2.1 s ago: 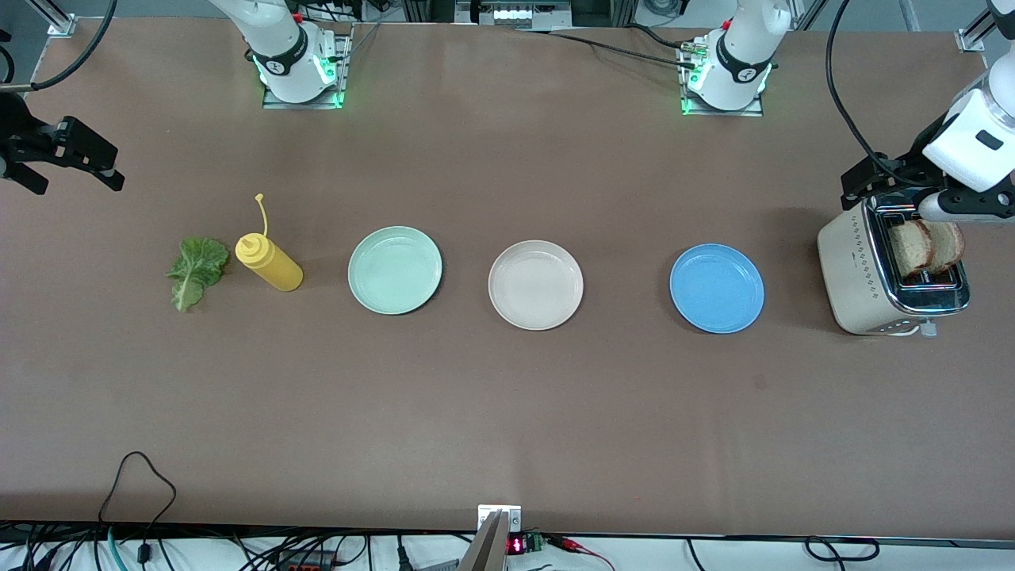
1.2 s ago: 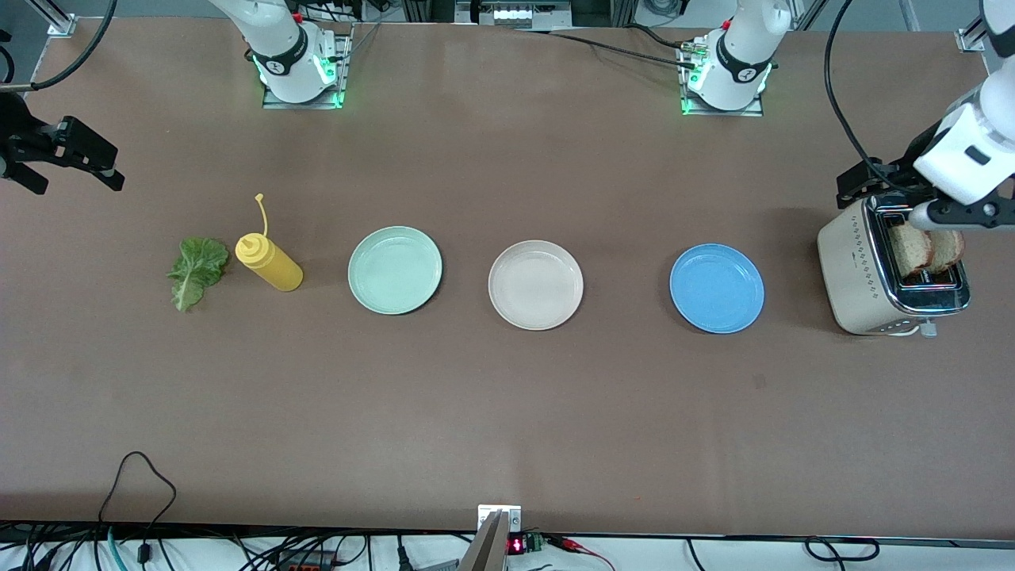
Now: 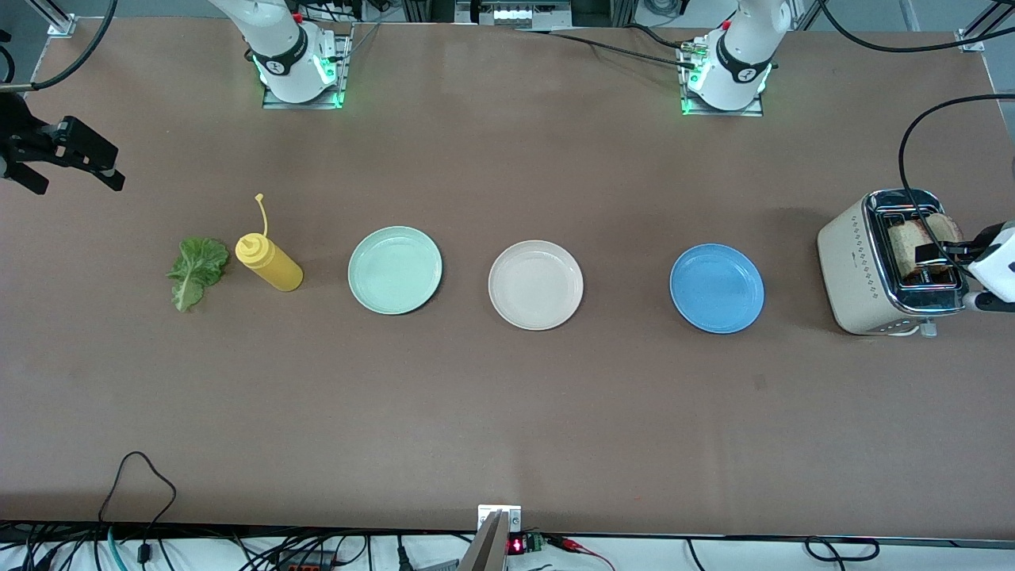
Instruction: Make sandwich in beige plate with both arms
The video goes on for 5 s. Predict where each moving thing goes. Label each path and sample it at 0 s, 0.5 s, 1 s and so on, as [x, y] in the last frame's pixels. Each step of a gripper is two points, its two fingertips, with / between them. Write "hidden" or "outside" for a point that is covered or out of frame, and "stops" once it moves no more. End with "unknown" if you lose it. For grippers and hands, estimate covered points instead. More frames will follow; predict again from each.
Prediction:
bread slice: [906, 252] [906, 251] [906, 251] [915, 235] [889, 206] [738, 224] [614, 277] [551, 282] [535, 278] stops
robot's left gripper: [922, 258]/[982, 260] [901, 256]/[947, 258] [915, 243]/[924, 243] [939, 220]/[945, 220] [922, 189]/[928, 190] [756, 216]/[760, 217] [630, 274]/[632, 274] [554, 274]/[556, 274] [544, 269]/[547, 269] [539, 264]/[542, 265] [544, 261]/[564, 269]
robot's right gripper: [48, 189]/[119, 186] [48, 189]/[119, 186] [48, 189]/[119, 186] [48, 189]/[119, 186] [48, 189]/[119, 186] [48, 189]/[119, 186] [79, 189]/[144, 176] [111, 236]/[150, 196] [178, 267]/[198, 222] [230, 284]/[243, 242] [254, 288]/[266, 248]

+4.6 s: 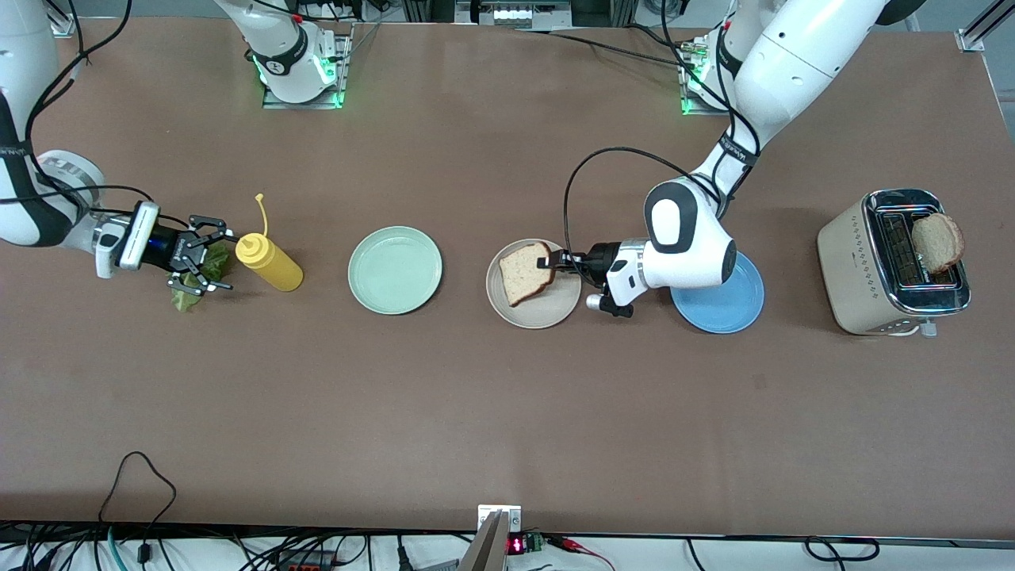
yellow mustard bottle: [270, 262] [271, 262] [273, 262] [272, 274] [285, 288] [321, 296] [363, 291] [396, 270] [425, 258] [439, 258] [438, 260]
robot's left gripper: [538, 264]/[543, 265] [548, 260]/[570, 270] [609, 246]/[638, 265] [690, 242]/[733, 260] [755, 222]/[809, 240] [838, 217]/[899, 224] [866, 214]/[927, 217] [868, 184]/[933, 187] stops
robot's right gripper: [232, 285]/[245, 244] [258, 288]/[269, 248] [280, 289]/[290, 249] [291, 288]/[297, 262] [296, 315]/[304, 288] [324, 323]/[333, 294] [355, 314]/[364, 293] [390, 290]/[397, 270] [419, 278]/[423, 259] [432, 279]/[434, 262] [431, 281]/[433, 265]

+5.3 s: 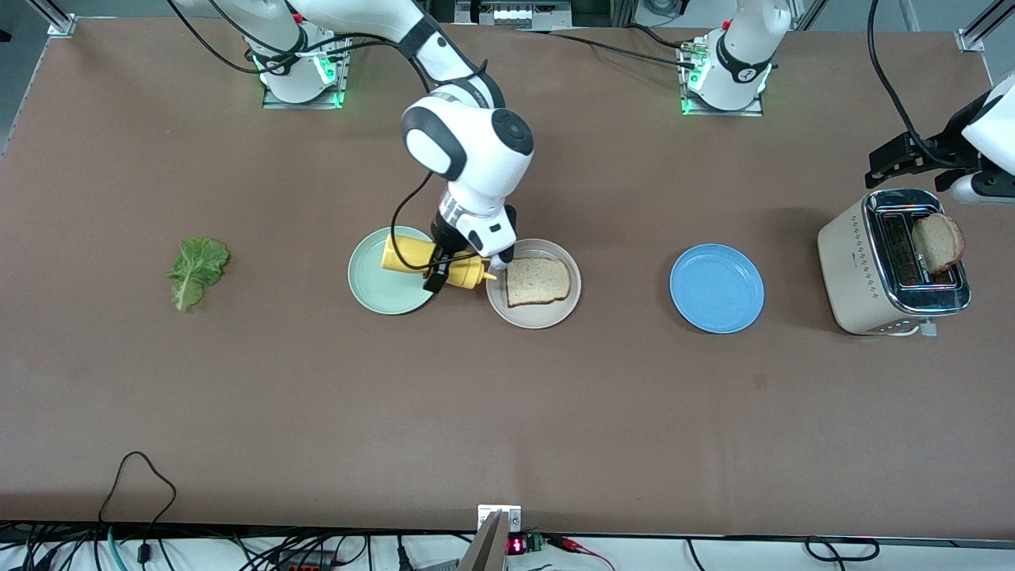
yellow mustard bottle: [435, 262] [390, 262] [336, 268] [312, 264] [287, 260] [268, 257] stops
robot's right gripper: [425, 284]/[428, 267] [388, 285]/[394, 265] [327, 287]/[334, 264] [282, 286]/[286, 262] [278, 274]/[282, 253] [292, 273]/[296, 254] [301, 272]/[305, 253] [282, 283]/[292, 244] [238, 278]/[247, 237] [193, 274]/[202, 231] [138, 274]/[164, 237]

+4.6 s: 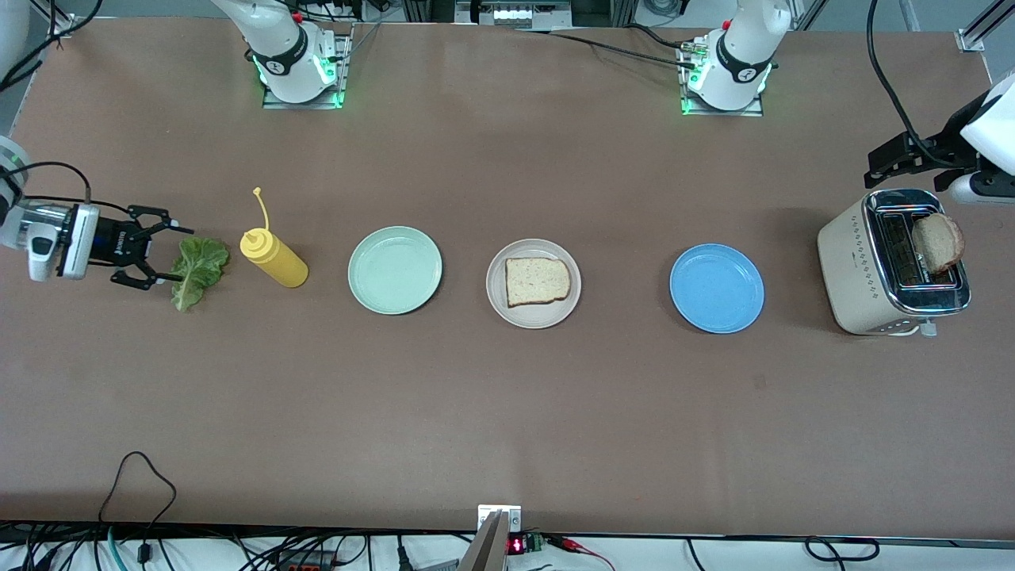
green lettuce leaf: [197, 271] [197, 271] [197, 271] [197, 271] [198, 270] [177, 273] [158, 267] [210, 260] [338, 251] [440, 257] [496, 277]
robot's right gripper: [181, 276]/[192, 233] [130, 275]/[160, 242] [129, 282]/[173, 269] [157, 292]/[198, 285] [175, 294]/[191, 291] [165, 298]/[166, 298] [140, 291]/[142, 290] [205, 286]/[206, 284] [348, 263]/[349, 261] [452, 256]/[452, 254] [502, 288]/[503, 286]

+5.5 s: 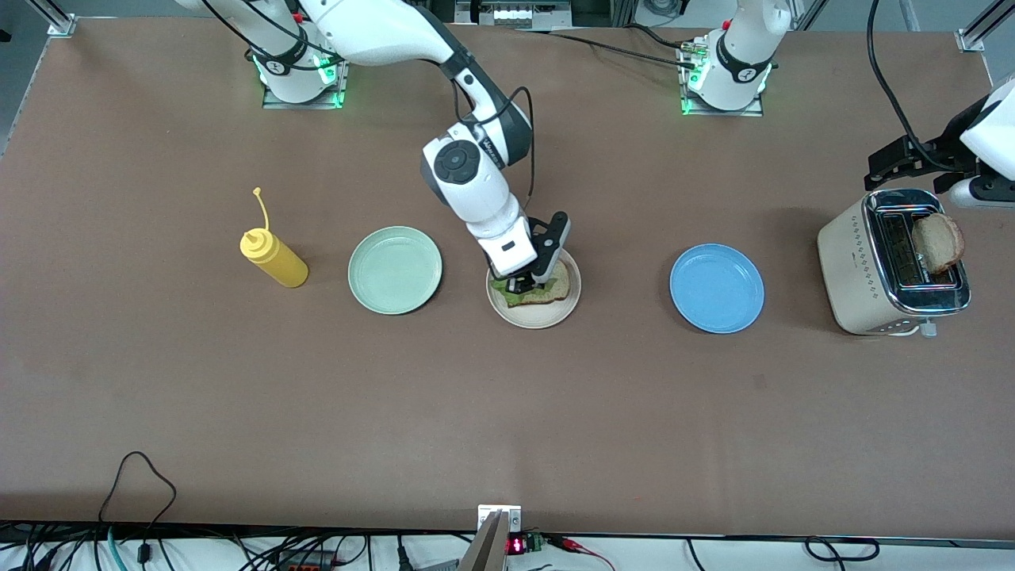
bread slice: [934, 246] [934, 246] [934, 246] [934, 246] [934, 246] [934, 246] [934, 246] [931, 239] [944, 189] [833, 184] [704, 230]
robot's left gripper: [869, 185]/[933, 187] [869, 185]/[933, 187] [869, 185]/[933, 187] [853, 199]/[914, 201] [915, 223]/[978, 220] [952, 241]/[1010, 243] [930, 246]/[967, 248] [941, 238]/[949, 239] [981, 181]/[990, 182] [854, 182]/[859, 183] [718, 234]/[721, 235]
robot's right gripper: [539, 288]/[540, 286] [538, 301]/[547, 285] [472, 315]/[504, 276] [361, 305]/[407, 273] [235, 302]/[288, 279] [117, 249]/[176, 236] [92, 209]/[157, 204] [83, 209]/[147, 207] [91, 210]/[155, 207] stops

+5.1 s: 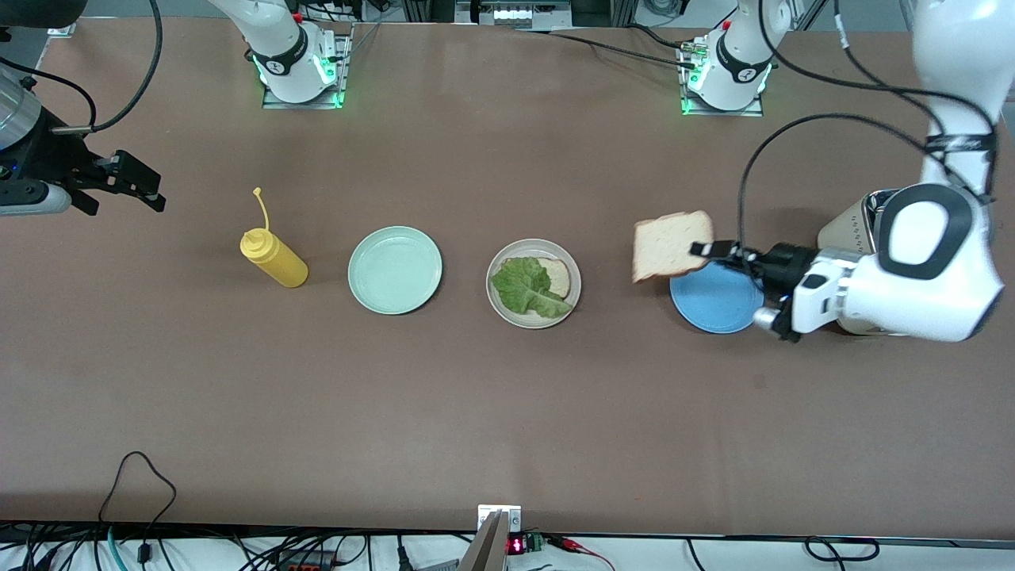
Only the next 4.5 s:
bread slice: [672, 246] [603, 290] [550, 282] [538, 278] stops
robot's left gripper: [692, 248]/[694, 249] [623, 290]/[625, 291] [566, 279]/[568, 281] [554, 276]/[556, 277] [567, 277]/[580, 291] [604, 274]/[625, 299] [666, 258]/[694, 284] [741, 234]/[789, 252] [835, 214]/[900, 224] [847, 197]/[914, 206]
robot's right gripper: [98, 210]/[159, 207] [98, 210]/[159, 207] [98, 210]/[159, 207] [98, 210]/[159, 207] [98, 211]/[159, 207] [96, 211]/[158, 208] [91, 211]/[154, 208] [91, 211]/[154, 208] [82, 219]/[147, 216] [80, 222]/[144, 219]

